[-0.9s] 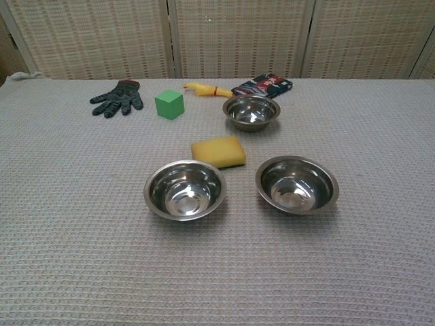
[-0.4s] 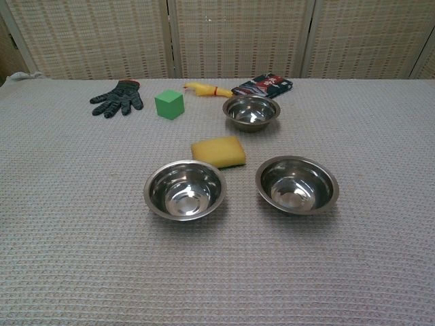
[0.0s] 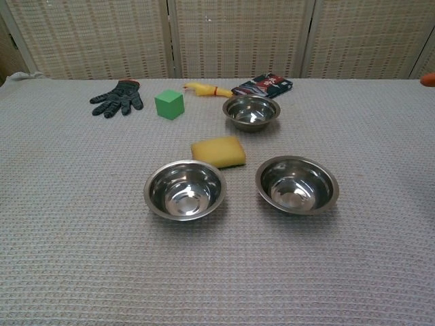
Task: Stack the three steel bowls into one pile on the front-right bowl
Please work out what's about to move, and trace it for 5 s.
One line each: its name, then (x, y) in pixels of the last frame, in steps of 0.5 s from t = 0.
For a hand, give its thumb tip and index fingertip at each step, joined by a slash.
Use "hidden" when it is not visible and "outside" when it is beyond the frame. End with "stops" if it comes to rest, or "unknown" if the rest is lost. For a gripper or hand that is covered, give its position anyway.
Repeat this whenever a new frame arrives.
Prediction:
steel bowl: (251, 113) (251, 113) (251, 113) (251, 115) (241, 103) (264, 145) (313, 179) (298, 184) (298, 184) (298, 184) (306, 183)
steel bowl: (185, 191) (185, 191) (185, 191) (185, 191) (185, 191) (185, 191) (185, 191) (185, 191) (185, 191) (192, 190) (223, 190)
left robot hand: outside outside outside outside outside outside outside outside (3, 211)/(38, 161) (117, 226)/(149, 188) (156, 213)/(186, 177)
right robot hand: (434, 132)/(421, 81) (322, 124)/(300, 87) (273, 131)/(265, 116) (258, 133)/(256, 125) (254, 108)/(251, 100) (295, 149)/(290, 142) (345, 182)/(337, 177) (370, 220)/(321, 146) outside outside outside

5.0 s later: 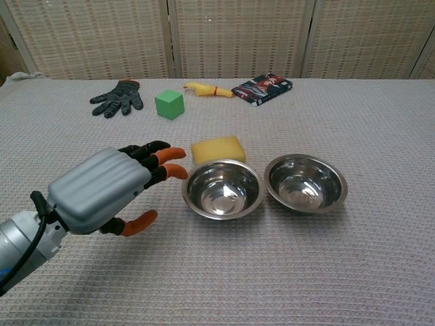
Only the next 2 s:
steel bowl: (223, 190) (223, 183) (222, 157) (274, 157) (303, 178)
left robot hand: (156, 213)/(186, 177) (187, 219)/(207, 196) (204, 190)/(208, 180) (255, 186)/(256, 179) (274, 188)/(311, 143)

